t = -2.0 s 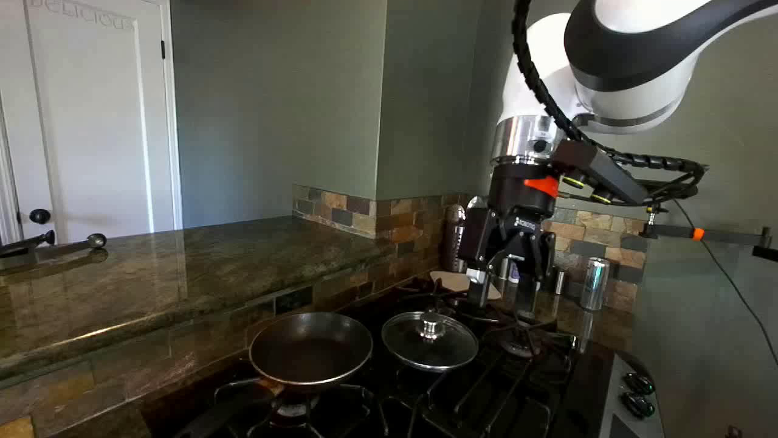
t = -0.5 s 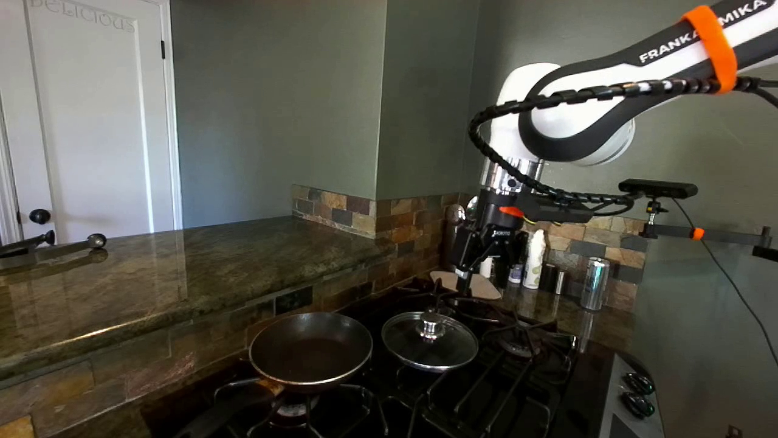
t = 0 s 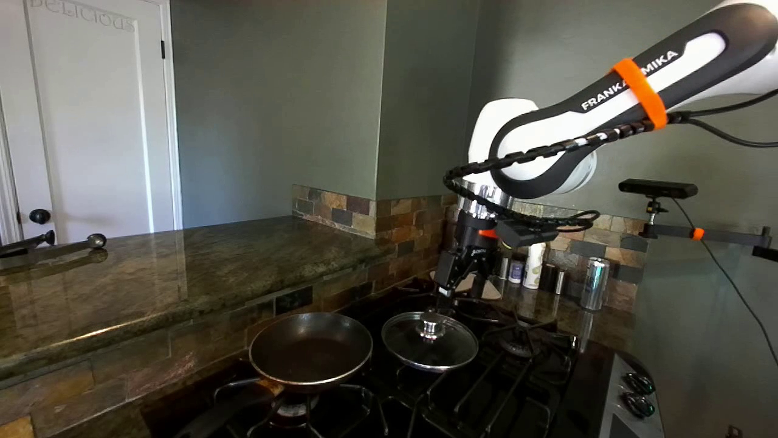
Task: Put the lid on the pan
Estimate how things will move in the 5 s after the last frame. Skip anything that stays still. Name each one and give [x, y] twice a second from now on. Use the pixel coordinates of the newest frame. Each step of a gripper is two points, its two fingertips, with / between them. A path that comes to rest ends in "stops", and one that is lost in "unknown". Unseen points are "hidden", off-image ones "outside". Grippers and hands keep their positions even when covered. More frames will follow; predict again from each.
glass lid with metal knob: [430, 339] [430, 339] [430, 339] [430, 339] [430, 339] [430, 339] [428, 340] [427, 341] [426, 332] [421, 313] [397, 301]
gripper: [475, 297]/[447, 308] [460, 300]/[434, 313] [458, 300]/[433, 312] [453, 306]/[427, 319] [448, 312]/[423, 326] [442, 314]/[416, 327] [434, 322]/[421, 329] [434, 322]/[421, 329] [433, 313]/[420, 321] [428, 294]/[416, 301] [406, 278]/[393, 285]

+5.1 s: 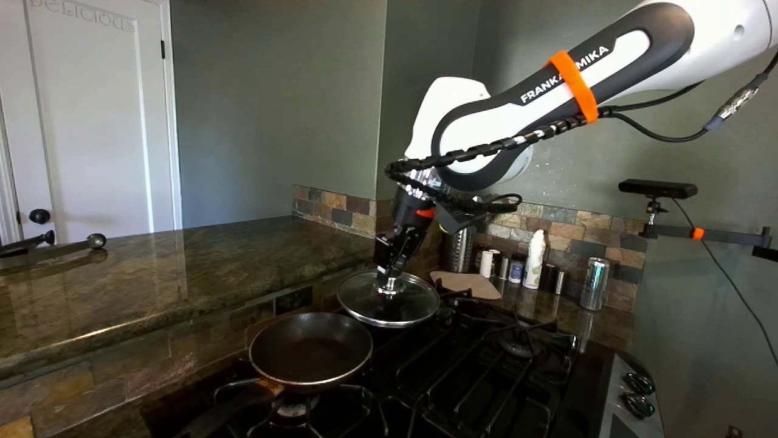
glass lid with metal knob: [389, 298] [362, 309] [335, 321] [330, 323] [327, 330] [323, 335] [319, 338] [314, 341] stops
gripper: [396, 276]/[383, 283] [360, 279]/[346, 288] [340, 296]/[326, 307] [338, 296]/[324, 307] [336, 306]/[321, 317] [328, 305]/[314, 316] [323, 311]/[308, 323] [324, 314]/[309, 325] stops

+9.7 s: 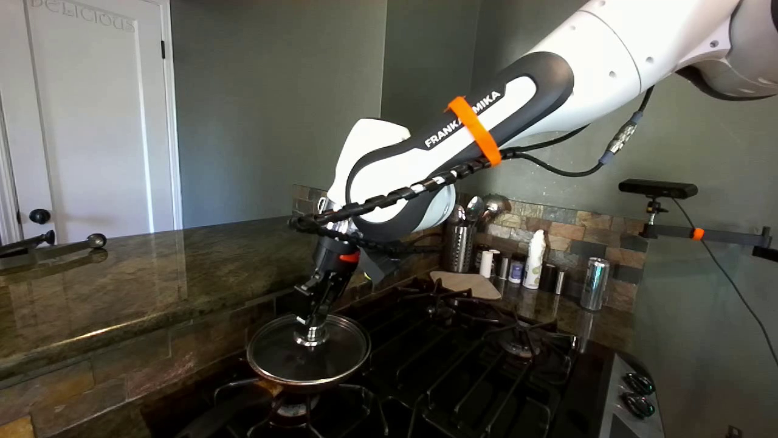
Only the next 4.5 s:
gripper: [318, 322]/[303, 333] [318, 322]/[303, 334] [318, 322]/[303, 333] [318, 319]/[303, 330] [318, 321]/[304, 333] [318, 322]/[304, 334] [319, 313]/[297, 330] [321, 296]/[291, 315] [332, 274]/[299, 289] [353, 246]/[319, 258]

